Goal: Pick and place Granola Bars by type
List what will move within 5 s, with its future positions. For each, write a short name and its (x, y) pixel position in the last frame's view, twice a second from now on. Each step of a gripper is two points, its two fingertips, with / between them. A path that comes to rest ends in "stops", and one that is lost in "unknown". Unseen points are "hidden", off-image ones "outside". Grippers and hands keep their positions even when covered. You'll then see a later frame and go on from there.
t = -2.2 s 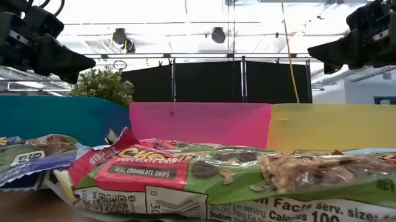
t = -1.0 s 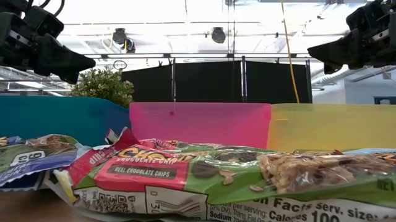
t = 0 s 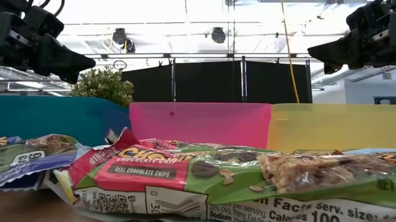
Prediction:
robot's left gripper: (94, 64)/(92, 62) (94, 63)/(93, 62) (95, 60)/(93, 59) (86, 48)/(83, 46) outside outside outside outside outside outside outside
robot's right gripper: (303, 57)/(303, 57) (303, 57)/(303, 57) (303, 57)/(303, 57) (302, 44)/(302, 44) (302, 43)/(302, 43) (302, 43)/(302, 43) (302, 42)/(302, 42) (302, 43)/(302, 43) (302, 43)/(302, 43) (302, 45)/(302, 45) (302, 47)/(302, 47)

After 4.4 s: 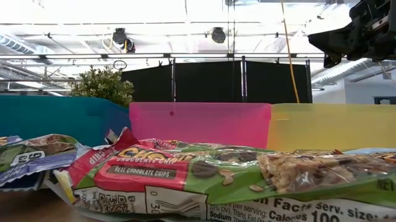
blue granola bar: hidden hidden hidden (37, 7) (82, 51) hidden hidden hidden hidden hidden hidden
robot's left gripper: outside outside outside outside (74, 56)/(71, 56) (57, 123)/(54, 124) (54, 135)/(45, 138) (84, 74)/(73, 64) (63, 106)/(36, 98) (79, 70)/(14, 55) (57, 131)/outside
robot's right gripper: (302, 45)/(302, 45) (302, 47)/(302, 47) (302, 48)/(302, 48) (302, 48)/(302, 48) (302, 48)/(302, 48) (302, 48)/(302, 48) (302, 48)/(302, 48) (302, 48)/(302, 48) (302, 47)/(302, 47) (302, 53)/(302, 53) (302, 55)/(302, 55)

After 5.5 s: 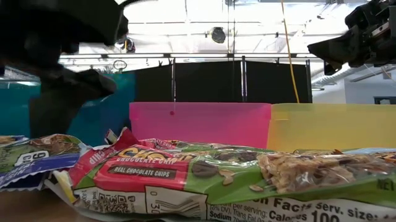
blue granola bar: (12, 142) (11, 142) (11, 142) (10, 133) (4, 121) hidden hidden hidden hidden hidden hidden
oatmeal raisin granola bar: (37, 162) (37, 162) (44, 163) (54, 166) stops
chocolate chip granola bar: (230, 183) (230, 183) (237, 183) (247, 184) stops
teal plastic bin: (67, 113) (65, 123) (64, 129) stops
robot's left gripper: (42, 167)/outside (37, 164)/outside (6, 165)/outside outside outside outside outside outside outside outside (60, 21)/(54, 17)

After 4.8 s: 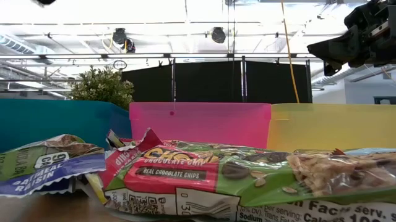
robot's left gripper: outside (70, 51)/(69, 50) (55, 112)/(53, 113) (51, 138)/(50, 139) (46, 127)/(39, 130) (67, 24)/(64, 20) outside outside outside (89, 4)/(89, 4) (90, 0)/(90, 0)
robot's right gripper: (302, 55)/(302, 55) (302, 55)/(302, 55) (302, 55)/(302, 55) (302, 55)/(302, 55) (302, 55)/(302, 55) (302, 55)/(302, 55) (302, 55)/(302, 55) (302, 55)/(302, 55) (302, 55)/(302, 55) (302, 56)/(302, 56) (301, 67)/(301, 67)

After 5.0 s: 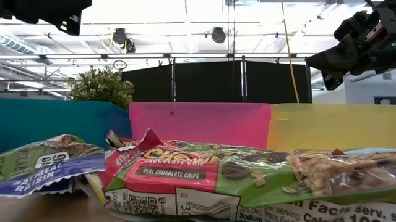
oatmeal raisin granola bar: (51, 166) (51, 166) (51, 166) (51, 166) (47, 164) (44, 162) (42, 164) (34, 103) (38, 11) (71, 43) hidden
chocolate chip granola bar: (250, 184) (250, 184) (250, 184) (250, 184) (250, 184) (250, 184) (250, 184) (224, 187) (207, 189) stops
robot's left gripper: (90, 0)/(90, 0) outside outside outside (150, 70)/(29, 77) (98, 157)/outside (58, 178)/(9, 187) (28, 142)/outside outside (93, 49)/(91, 49) (80, 122)/(79, 124)
robot's right gripper: (301, 67)/(301, 67) (299, 62)/(299, 62) (299, 56)/(299, 56) stops

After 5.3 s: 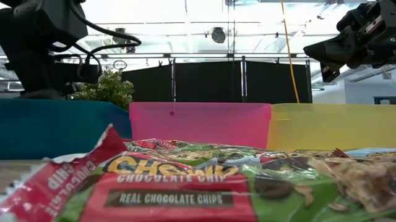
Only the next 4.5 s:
robot's left gripper: (74, 138)/(73, 140) (89, 118)/(82, 122) (110, 21)/(110, 20) outside outside outside outside (79, 16)/(78, 15) (86, 22)/(86, 22) (86, 35)/(86, 35)
robot's right gripper: (299, 57)/(299, 57) (299, 57)/(299, 57) (299, 57)/(299, 57) (298, 57)/(298, 57) (299, 52)/(299, 52) (300, 45)/(300, 45) (300, 44)/(300, 44) (299, 45)/(299, 45) (294, 53)/(294, 53) (295, 37)/(295, 37)

